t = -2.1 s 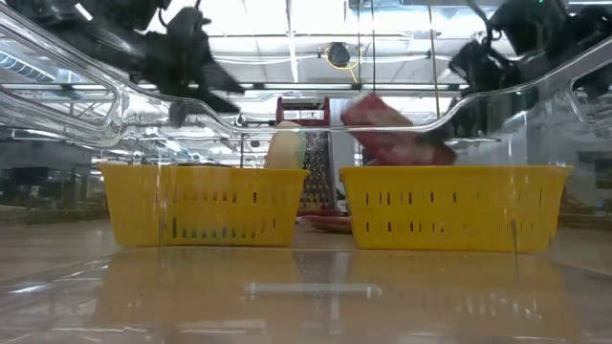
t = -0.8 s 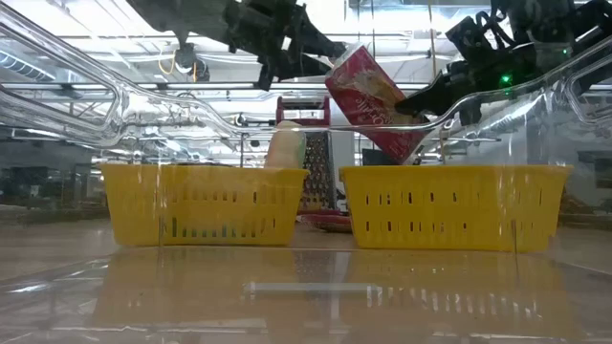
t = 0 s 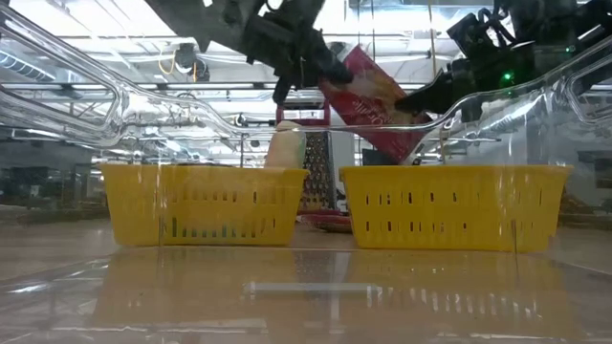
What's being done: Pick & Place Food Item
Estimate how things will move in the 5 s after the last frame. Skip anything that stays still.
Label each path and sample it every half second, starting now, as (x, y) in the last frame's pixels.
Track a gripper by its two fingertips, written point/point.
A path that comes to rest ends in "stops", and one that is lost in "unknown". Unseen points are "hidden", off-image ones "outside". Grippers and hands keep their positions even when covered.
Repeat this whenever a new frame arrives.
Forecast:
red popcorn packet: (376, 105) (350, 16) hidden (449, 8) (430, 66) (411, 124) (392, 182) (418, 213) (445, 244) stops
robot's left gripper: (348, 80)/(350, 77) outside outside outside outside (297, 0)/outside (316, 41)/outside outside outside outside (215, 49)/(207, 22)
robot's right gripper: (397, 105)/(398, 104) (409, 88)/(416, 85) (420, 70)/(426, 68) (428, 36)/(435, 36) (429, 31)/(436, 32) (430, 29)/(436, 30) (429, 30)/(436, 30) (429, 30)/(436, 31) (429, 30)/(435, 32) (411, 94)/(415, 96) (437, 188)/(434, 183)

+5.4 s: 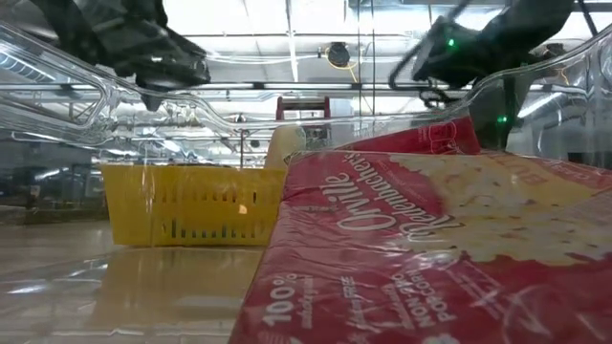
red popcorn packet: hidden hidden hidden hidden hidden (385, 4) (386, 2) (387, 2) (379, 3) (366, 5) (356, 4)
robot's left gripper: (211, 79)/(206, 56) (214, 103)/(211, 84) (217, 102)/(216, 82) (228, 92)/(231, 79) (258, 66)/(262, 54) (275, 37)/(281, 25) (354, 14)/(364, 6) outside outside (353, 19)/(369, 13) (350, 25)/(365, 21)
robot's right gripper: (450, 218)/(440, 210) (438, 227)/(433, 221) (423, 198)/(423, 198) (382, 93)/(382, 93) outside outside outside outside outside outside outside

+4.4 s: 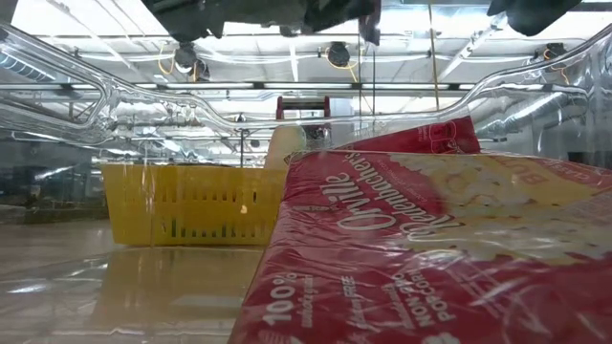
red popcorn packet: (369, 6) (356, 4) (358, 4) (344, 8) (316, 6) hidden hidden hidden (320, 107) (349, 134) (363, 201)
robot's left gripper: (357, 13)/(372, 6) (352, 21)/(367, 16) (356, 21)/(358, 20) (328, 19)/(329, 19) (275, 7)/(275, 7) outside outside outside (136, 49)/(135, 47) (187, 83)/(186, 61) (197, 98)/(188, 6)
robot's right gripper: outside outside outside outside (405, 18)/(421, 13) (414, 36)/(430, 33) (397, 32)/(409, 35) (398, 36)/(409, 40) stops

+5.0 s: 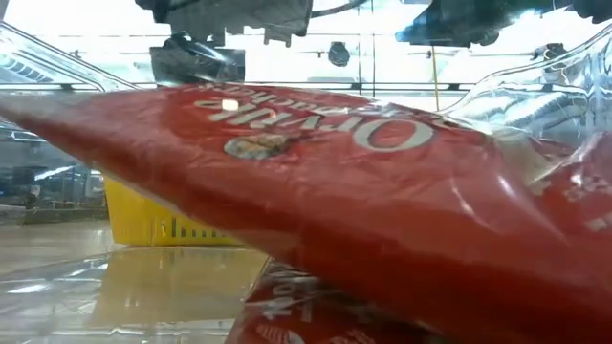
red popcorn packet: (363, 201) (359, 220) (354, 239) (349, 258) stops
robot's left gripper: (197, 98)/(188, 6) (264, 6)/outside (259, 18)/outside (247, 61)/(246, 35) (248, 92)/(250, 70) (246, 97)/(247, 76) (246, 97)/(248, 76) (246, 97)/(248, 75) (248, 94)/(251, 73) (250, 87)/(256, 67) (250, 89)/(256, 69)
robot's right gripper: (398, 39)/(409, 43) (399, 41)/(409, 44) (384, 70)/(390, 76) (413, 171)/(421, 178) (445, 219)/(459, 231) (420, 226)/(436, 246) (424, 240)/(430, 246) (404, 222)/(404, 222) (384, 140)/(384, 140) (386, 123)/(386, 124) (392, 186)/(380, 185)

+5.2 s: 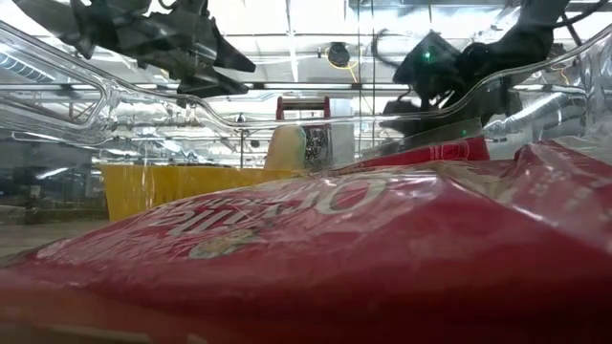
red popcorn packet: hidden hidden (346, 151) (344, 124) (346, 98) (335, 138) (317, 118) (307, 105) (310, 85) (312, 53) (313, 31)
robot's left gripper: (249, 89)/(256, 69) (249, 91)/(255, 70) (250, 88)/(256, 67) (251, 79)/(259, 58) (282, 95)/(292, 69) (308, 91)/(316, 64) (332, 105)/(341, 77) (342, 99)/(345, 87) (334, 73)/(334, 72) (311, 42)/(311, 41) outside
robot's right gripper: (391, 215)/(376, 206) (394, 231)/(390, 227) (367, 165)/(367, 165) (355, 114)/(355, 114) (358, 105)/(358, 105) (357, 139)/(357, 139) (345, 118)/(345, 117) (346, 118)/(346, 117) (343, 104)/(343, 100) (352, 103)/(356, 101) (315, 65)/(318, 80)

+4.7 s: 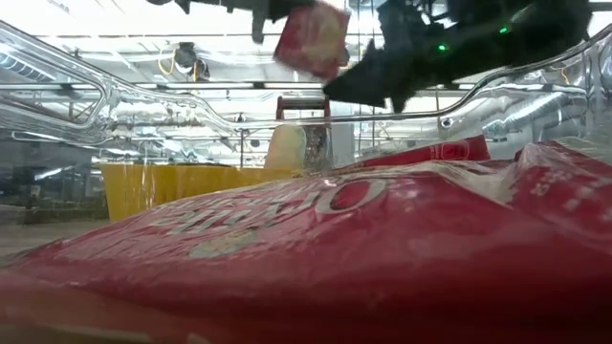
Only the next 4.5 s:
red popcorn packet: (313, 39) (314, 25) (315, 11) (306, 3) (302, 0) (300, 0) (323, 11) (347, 49) (352, 63) (352, 78)
robot's left gripper: (314, 3)/(314, 2) outside outside outside outside outside outside outside (302, 7)/outside (306, 47)/(308, 42)
robot's right gripper: (326, 91)/(329, 96) (317, 43)/(318, 68) (324, 11)/(325, 31) (319, 28)/(321, 43) (325, 5)/(327, 26) (325, 5)/(325, 5) (351, 27)/(351, 27) (404, 71)/(404, 71) (403, 77)/(403, 77) (403, 77)/(403, 77)

